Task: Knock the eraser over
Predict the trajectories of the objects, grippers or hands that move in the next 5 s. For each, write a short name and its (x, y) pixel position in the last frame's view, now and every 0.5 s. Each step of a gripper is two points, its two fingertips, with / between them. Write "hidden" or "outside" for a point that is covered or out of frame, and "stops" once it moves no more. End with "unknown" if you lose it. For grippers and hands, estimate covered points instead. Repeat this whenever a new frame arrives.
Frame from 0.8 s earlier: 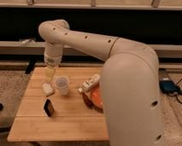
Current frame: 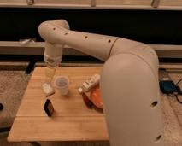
black whiteboard eraser: (49, 108) (49, 108) (49, 108) (49, 108) (49, 108) (49, 108) (49, 108) (49, 108) (49, 108) (49, 108) (41, 109)
robot's right gripper: (49, 84)/(55, 68) (49, 84)/(55, 68) (49, 84)/(55, 68) (49, 84)/(55, 69) (44, 95)/(49, 77) (42, 112)/(49, 93) (48, 122)/(56, 103) (47, 126)/(55, 107) (44, 128)/(52, 110) (41, 128)/(49, 110) (35, 124)/(43, 106)

